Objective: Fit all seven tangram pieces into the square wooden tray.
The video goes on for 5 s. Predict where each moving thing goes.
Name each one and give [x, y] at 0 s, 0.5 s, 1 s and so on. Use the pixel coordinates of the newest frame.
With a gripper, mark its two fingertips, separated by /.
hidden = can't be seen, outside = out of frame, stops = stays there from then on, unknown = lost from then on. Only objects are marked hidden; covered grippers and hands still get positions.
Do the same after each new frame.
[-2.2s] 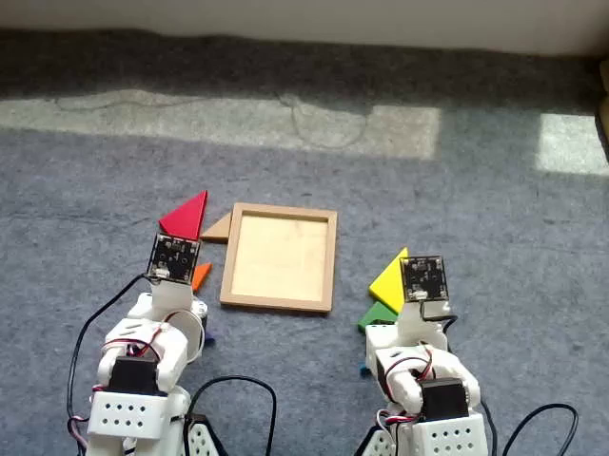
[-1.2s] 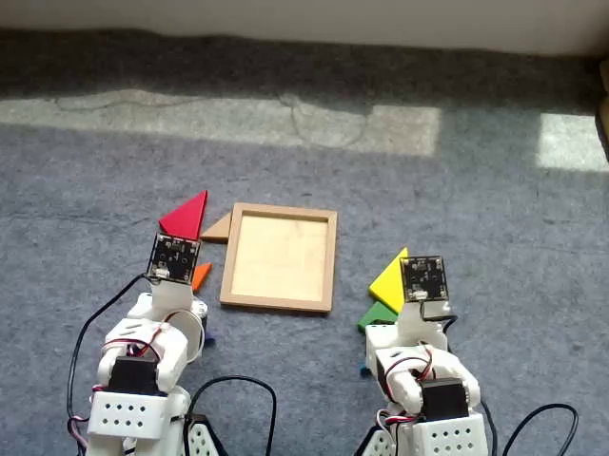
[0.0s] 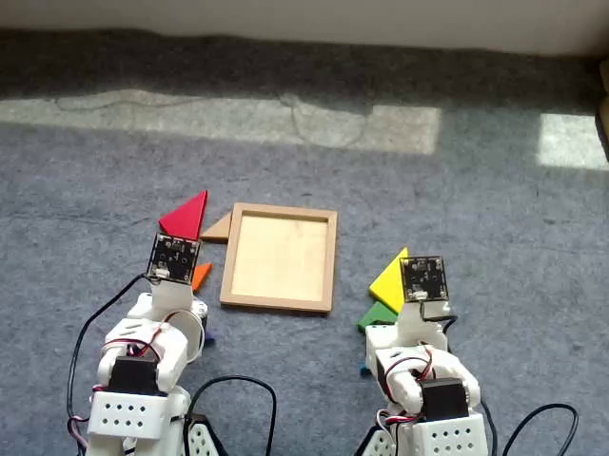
right gripper: [396, 337]/[405, 337] [435, 342]/[445, 344] [419, 324]/[429, 325] [399, 305]/[410, 304] [383, 288]/[399, 286] [378, 278]/[408, 275] [376, 282]/[415, 279] [378, 286]/[417, 284] [381, 284]/[419, 282] [382, 280]/[419, 277] [369, 258]/[410, 255]

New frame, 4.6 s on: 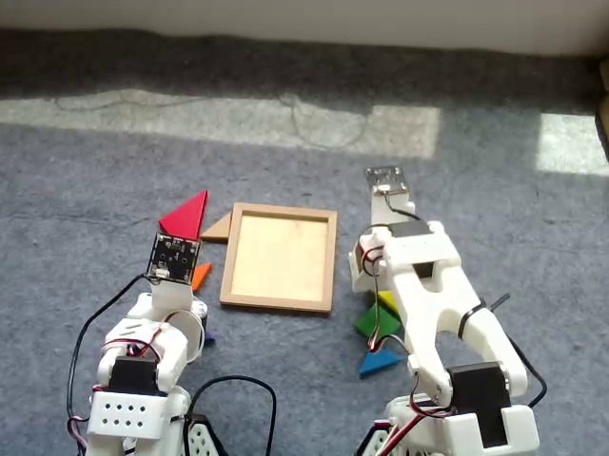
yellow large triangle: [399, 284] [399, 278] [400, 278] [401, 278] [401, 277] [404, 270] [382, 262] [332, 262] [318, 255] hidden hidden
right gripper: [382, 278]/[419, 276] [365, 251]/[407, 247] [370, 261]/[413, 257] [376, 275]/[418, 272] [378, 274]/[418, 271] [382, 263]/[419, 260] [359, 254]/[396, 250] [311, 254]/[347, 251] [295, 250]/[331, 247] [289, 257]/[325, 254] [283, 264]/[319, 260]

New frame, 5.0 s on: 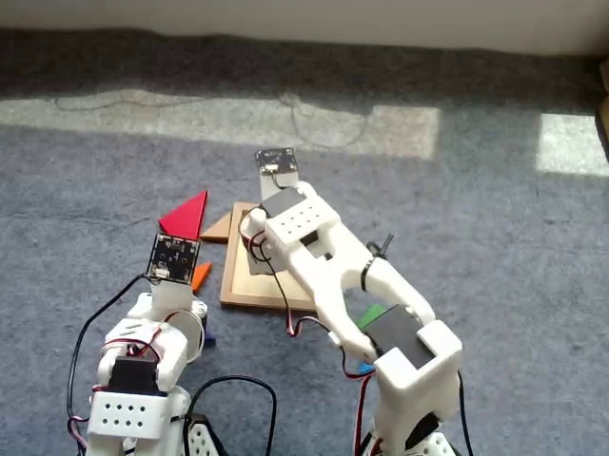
yellow large triangle: hidden hidden [304, 260] [312, 257] [318, 254] stops
right gripper: [283, 264]/[319, 260] [280, 266]/[316, 262] [283, 256]/[319, 252] [292, 253]/[328, 248] [304, 256]/[340, 249] [327, 277]/[363, 268] [348, 300]/[384, 287] [356, 325]/[393, 309] [363, 334]/[394, 318] [364, 330]/[389, 315] [340, 301]/[364, 285]

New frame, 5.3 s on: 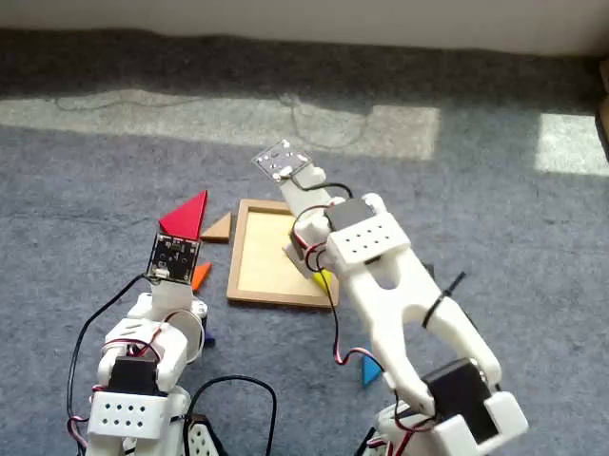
blue small triangle: [374, 366] [374, 366] [374, 366] [374, 366] [374, 366] [374, 366] [374, 366] [374, 367] [372, 371] [376, 351] hidden
right gripper: [318, 274]/[342, 257] [283, 248]/[305, 232] [276, 246]/[299, 229] [289, 255]/[314, 238] [321, 277]/[346, 262] [348, 299]/[375, 287] [358, 327]/[388, 317] [359, 366]/[392, 356] [362, 378]/[385, 368] [366, 360]/[385, 351] [364, 330]/[383, 322]

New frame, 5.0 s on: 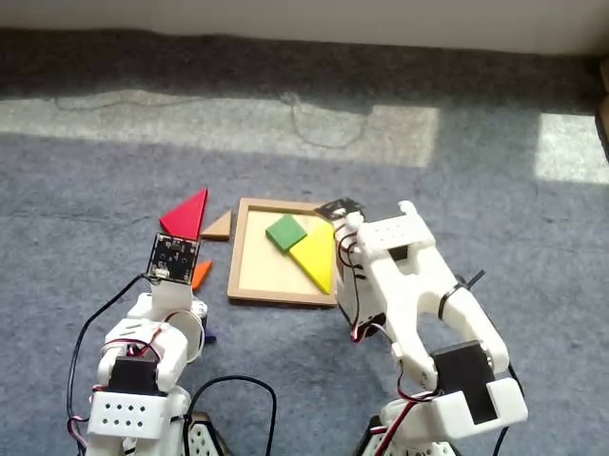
blue small triangle: hidden hidden hidden [360, 293] [350, 279] [341, 269] [339, 272] [340, 261] [358, 263] hidden hidden
right gripper: [364, 330]/[383, 322] [369, 289]/[388, 281] [358, 290]/[378, 284] [347, 292]/[367, 287] [346, 274]/[369, 267] [345, 261]/[370, 253] [342, 266]/[368, 261] [341, 248]/[371, 244] [348, 253]/[378, 248] [357, 267]/[385, 257] [365, 283]/[391, 267]

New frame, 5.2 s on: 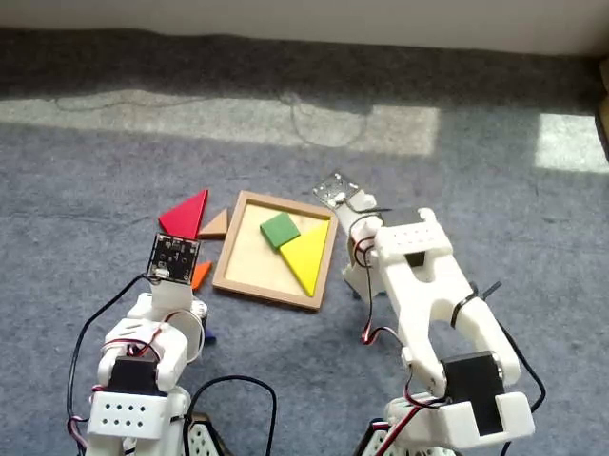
right gripper: [368, 290]/[394, 271] [366, 293]/[392, 273] [363, 300]/[388, 282] [366, 295]/[383, 280] [368, 285]/[382, 273] [364, 283]/[378, 272] [353, 281]/[370, 266] [341, 271]/[361, 254] [341, 272]/[361, 258] [345, 276]/[363, 267] [347, 279]/[365, 274]

